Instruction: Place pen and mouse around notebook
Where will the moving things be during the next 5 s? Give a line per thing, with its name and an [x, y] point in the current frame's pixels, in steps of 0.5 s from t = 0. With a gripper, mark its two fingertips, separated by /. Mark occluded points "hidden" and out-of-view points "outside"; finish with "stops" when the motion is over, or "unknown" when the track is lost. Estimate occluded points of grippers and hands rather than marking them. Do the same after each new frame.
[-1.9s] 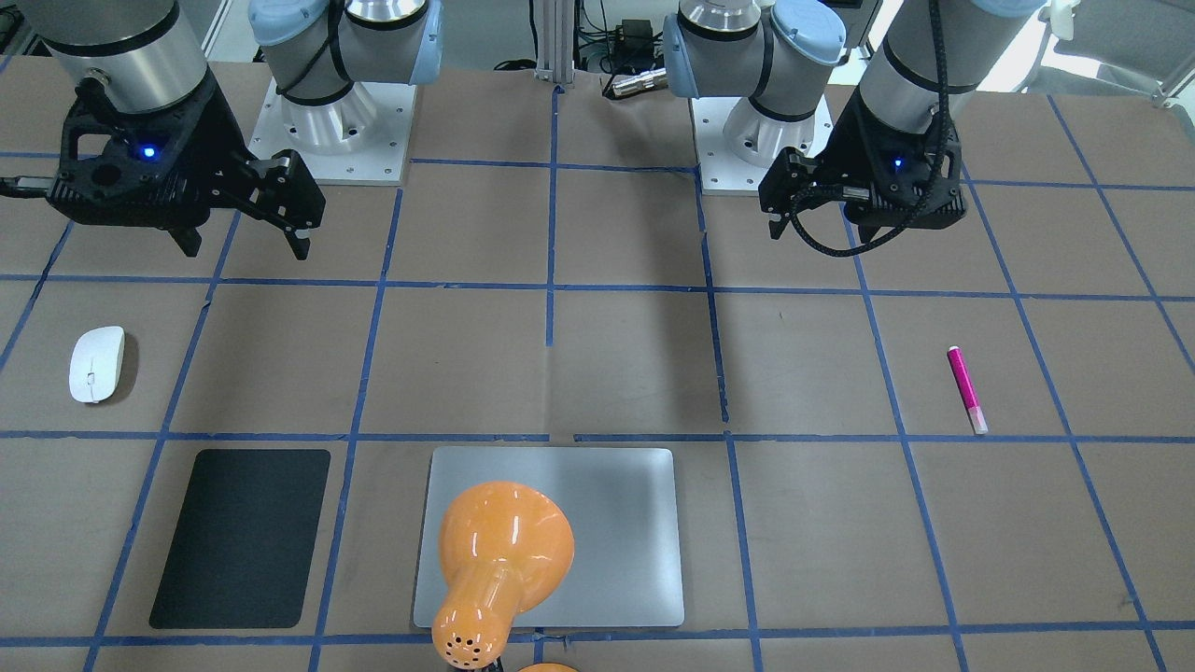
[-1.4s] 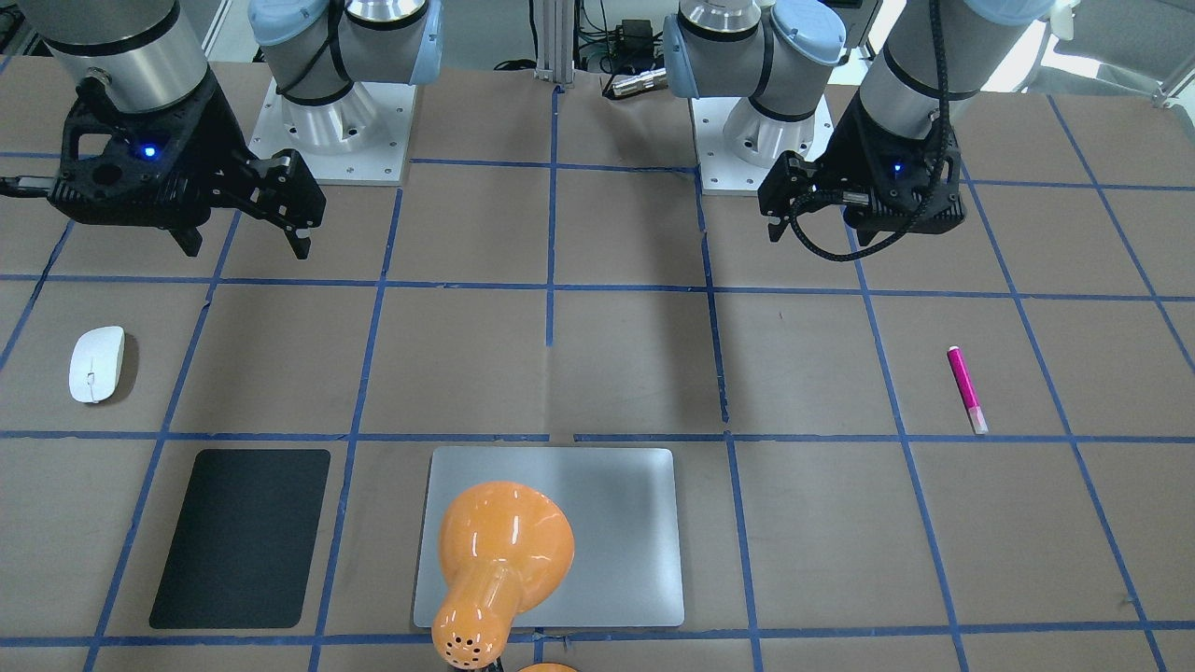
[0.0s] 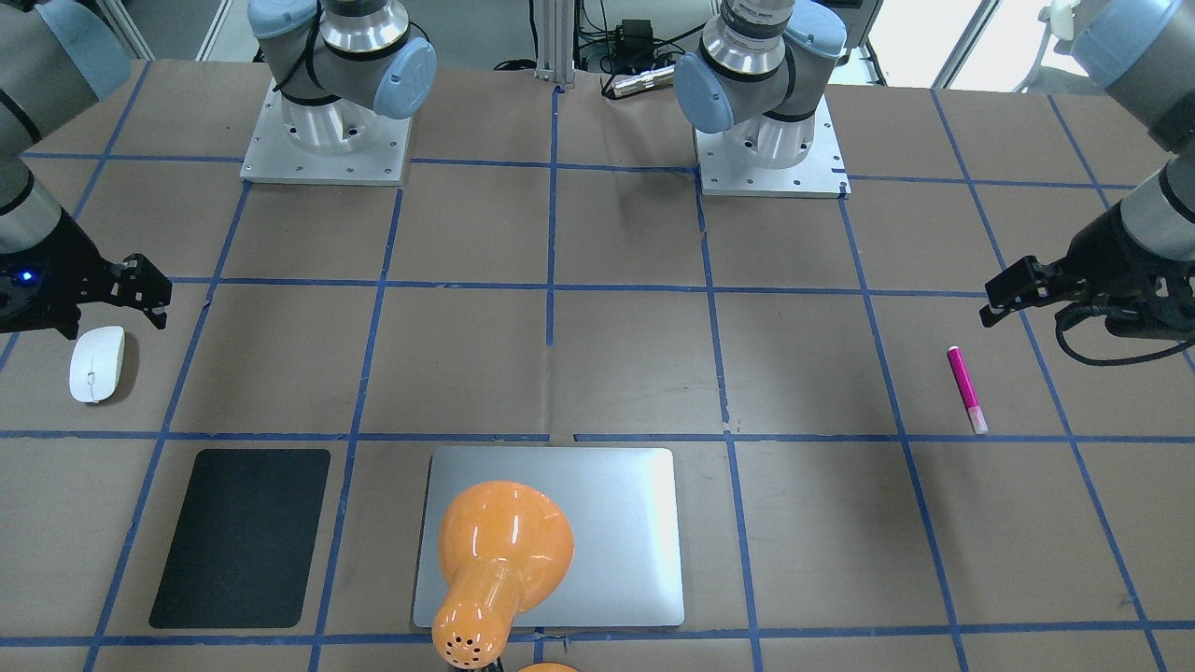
white computer mouse: [97, 364] [97, 364] [97, 364] [97, 360] [104, 367] [136, 417] [191, 479] [227, 502] [243, 507] [258, 512] [261, 513]
pink pen: [965, 388] [965, 388] [965, 388] [965, 388] [965, 388] [965, 388] [965, 388] [961, 392] [956, 397] [951, 402] [866, 401]
robot's left gripper: [1053, 324]/[983, 321] [1063, 364]/[996, 361] [1033, 379]/[971, 379] [1012, 385]/[953, 384] [1004, 387]/[950, 387] [997, 390]/[951, 389] [979, 390]/[958, 390] [973, 390]/[963, 390] [987, 387]/[977, 388] [969, 398]/[960, 401] [877, 418]/[869, 423]
robot's right gripper: [163, 323]/[80, 333] [135, 350]/[62, 361] [129, 360]/[58, 373] [131, 364]/[70, 375] [116, 356]/[70, 362] [121, 392]/[68, 395] [218, 486]/[167, 486] [276, 521]/[228, 519] [285, 521]/[239, 520] [286, 517]/[212, 516] [275, 451]/[186, 452]

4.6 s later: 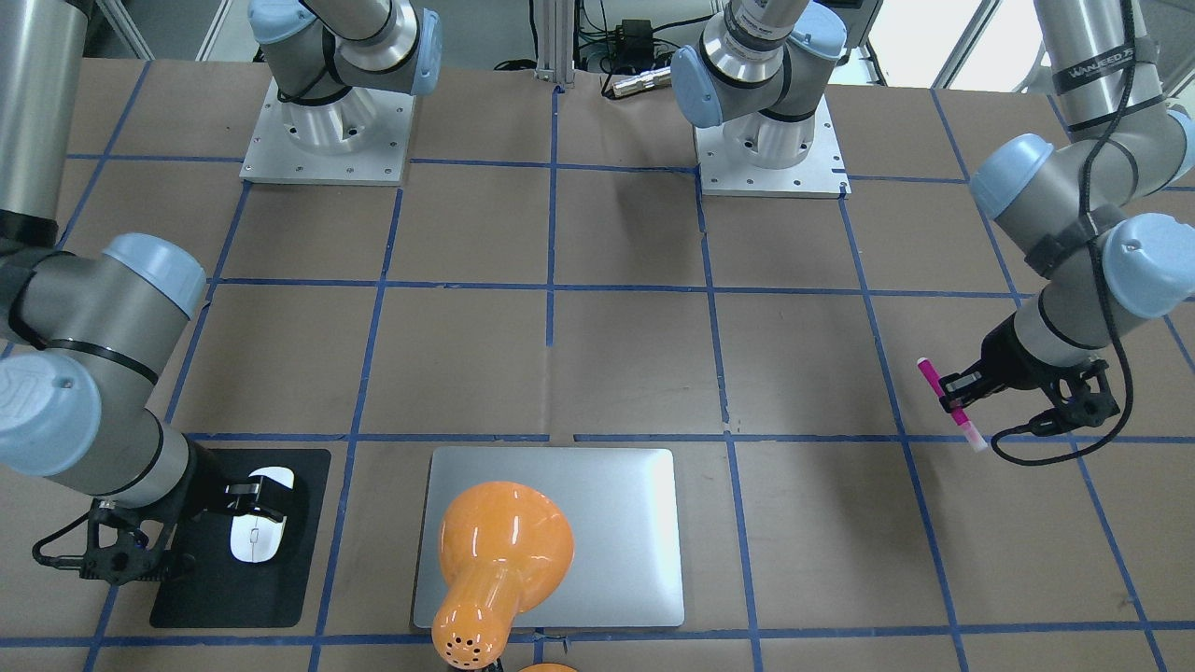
pink pen: [950, 403] [844, 400] [738, 398] [645, 393] [595, 387] [582, 389] [569, 391] [557, 389] stops
robot's left gripper: [953, 403]/[944, 406] [856, 419]/[848, 425] [739, 408]/[732, 415] [644, 389]/[638, 397] [591, 381]/[586, 389] [573, 379]/[569, 388] [569, 389]/[566, 398] [560, 386]/[557, 395] [556, 383]/[553, 392] [569, 367]/[554, 409] [647, 388]/[604, 431]
robot's right gripper: [281, 512]/[204, 511] [281, 421]/[189, 424] [334, 274]/[239, 277] [345, 272]/[251, 276] [345, 287]/[252, 291] stops

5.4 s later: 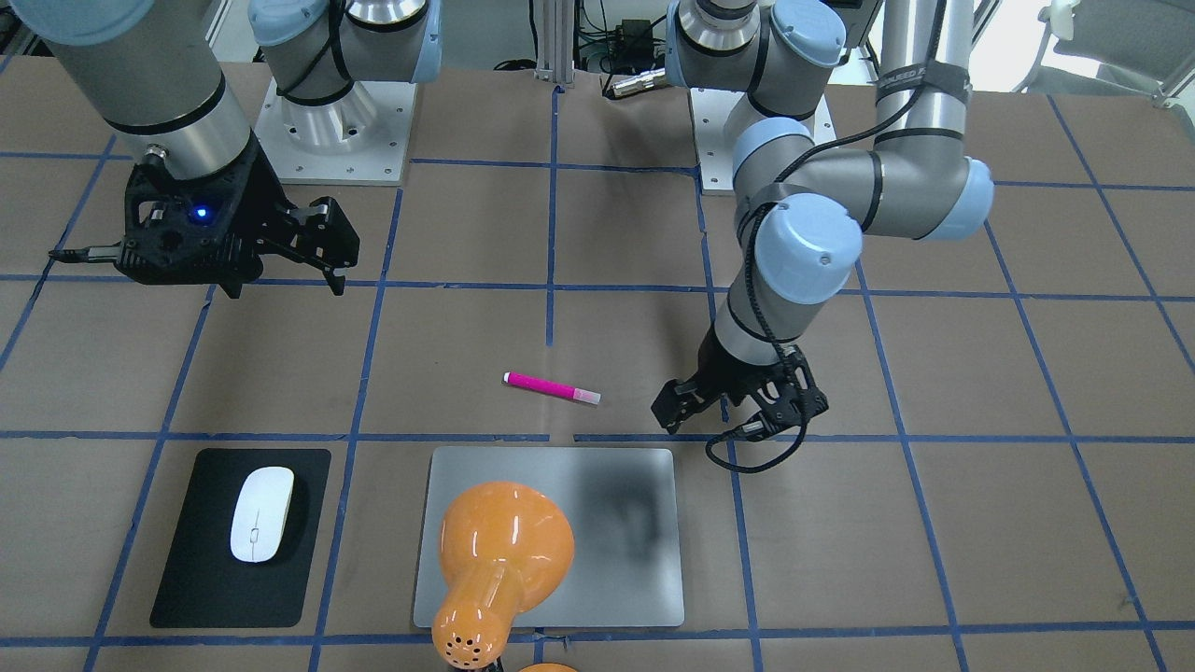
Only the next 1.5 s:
robot's left gripper: [728, 401]/[670, 428] [835, 380]/[765, 392] [894, 283]/[811, 289] [879, 243]/[794, 240]

